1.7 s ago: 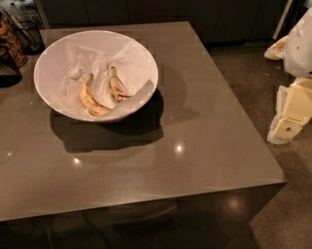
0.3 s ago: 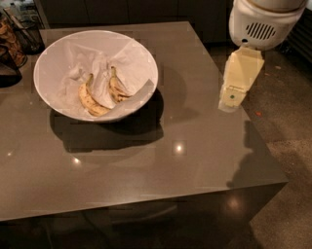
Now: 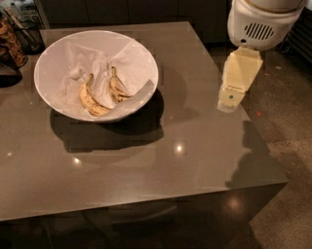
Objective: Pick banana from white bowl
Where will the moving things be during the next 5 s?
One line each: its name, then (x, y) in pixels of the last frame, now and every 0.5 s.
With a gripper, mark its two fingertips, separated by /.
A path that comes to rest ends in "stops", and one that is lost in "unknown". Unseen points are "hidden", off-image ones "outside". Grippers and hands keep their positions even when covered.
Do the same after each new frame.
robot gripper with yellow fingers: (226, 109)/(234, 63) (206, 104)/(214, 57) (186, 97)/(193, 49) (182, 98)/(189, 52) (175, 97)/(182, 53) (164, 93)/(169, 51) (145, 85)/(150, 45) (128, 78)/(133, 40) (120, 74)/(125, 39) (117, 76)/(122, 44) (115, 80)/(120, 48)

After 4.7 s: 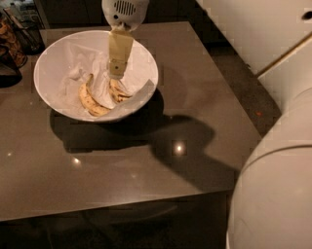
robot gripper with yellow fingers: (116, 77)/(120, 46) (115, 81)/(120, 49) (114, 84)/(119, 53) (113, 87)/(119, 56) (113, 90)/(120, 58) (113, 92)/(122, 60) (114, 92)/(124, 60) (115, 93)/(126, 60) (115, 96)/(128, 63) (112, 98)/(129, 65) (106, 97)/(129, 64)

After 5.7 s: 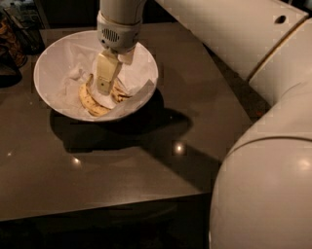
robot gripper with yellow fingers: (103, 93)/(127, 63) (104, 96)/(127, 68) (107, 98)/(129, 75) (108, 97)/(128, 78) (109, 100)/(127, 82) (111, 102)/(126, 87) (110, 104)/(125, 90) (111, 105)/(125, 93) (114, 104)/(124, 94) (115, 103)/(123, 95) (115, 98)/(122, 89)

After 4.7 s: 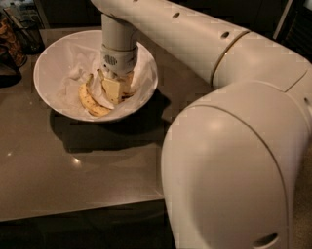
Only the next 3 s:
brown-streaked ripe banana: (117, 92) (117, 85) (116, 79) (114, 73) (113, 79) (115, 92) (123, 109)
robot gripper with yellow fingers: (116, 103)/(122, 95) (115, 96)/(122, 87) (114, 91)/(121, 81) (113, 87)/(120, 76) (111, 93)/(118, 81) (111, 108)/(118, 94) (117, 127)/(123, 112)

